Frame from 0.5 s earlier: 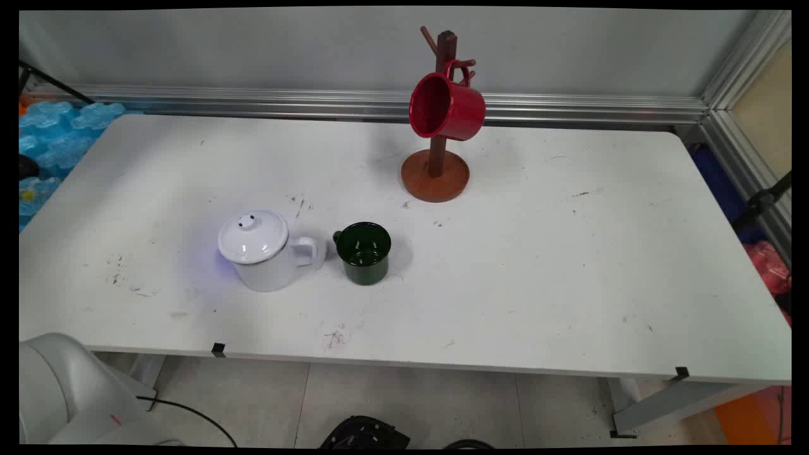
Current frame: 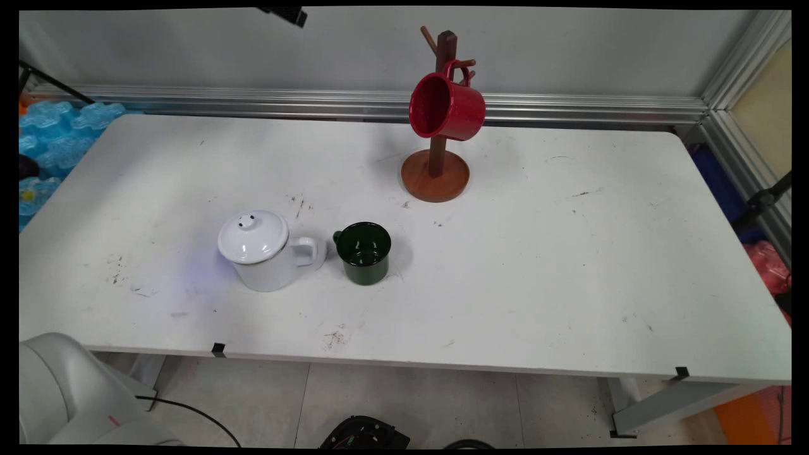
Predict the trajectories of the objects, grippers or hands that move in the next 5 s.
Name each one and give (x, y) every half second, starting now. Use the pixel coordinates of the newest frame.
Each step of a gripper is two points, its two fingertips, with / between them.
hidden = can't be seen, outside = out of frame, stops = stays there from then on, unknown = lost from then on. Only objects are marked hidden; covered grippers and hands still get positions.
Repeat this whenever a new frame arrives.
black robot gripper: (303, 20)/(293, 10) (323, 57)/(312, 44) (343, 94)/(331, 78) (384, 114)/(374, 96) (416, 122)/(406, 103) (449, 129)/(435, 108) (465, 132)/(450, 109) (481, 135)/(465, 111) (474, 128)/(466, 118) (471, 123)/(468, 118) (478, 118)/(474, 112)

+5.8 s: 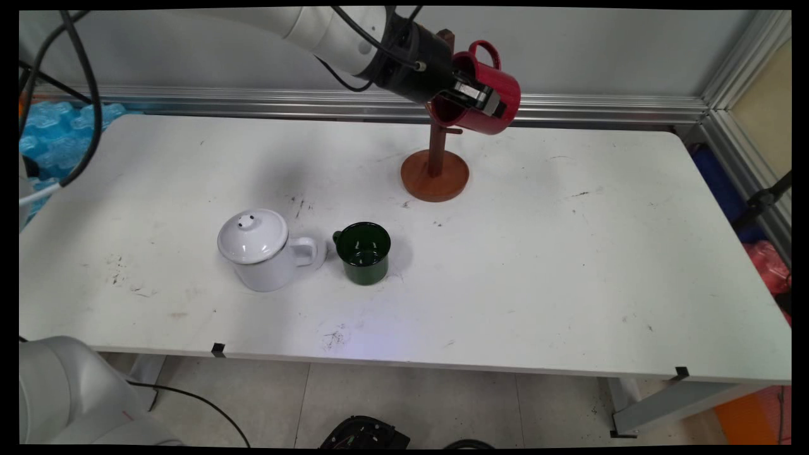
red mug: (477, 94) (462, 101) (416, 105) (369, 100) (325, 95) (298, 96) (285, 110) (274, 125) (274, 141) (273, 157) (281, 167)
black robot gripper: (501, 110)/(497, 105) (485, 123)/(481, 117) (434, 130)/(431, 124) (383, 127)/(381, 121) (333, 124)/(333, 117) (301, 123)/(302, 117) (286, 137)/(288, 130) (274, 151)/(277, 143) (272, 166)/(275, 158) (271, 181)/(273, 173) (278, 189)/(281, 180)

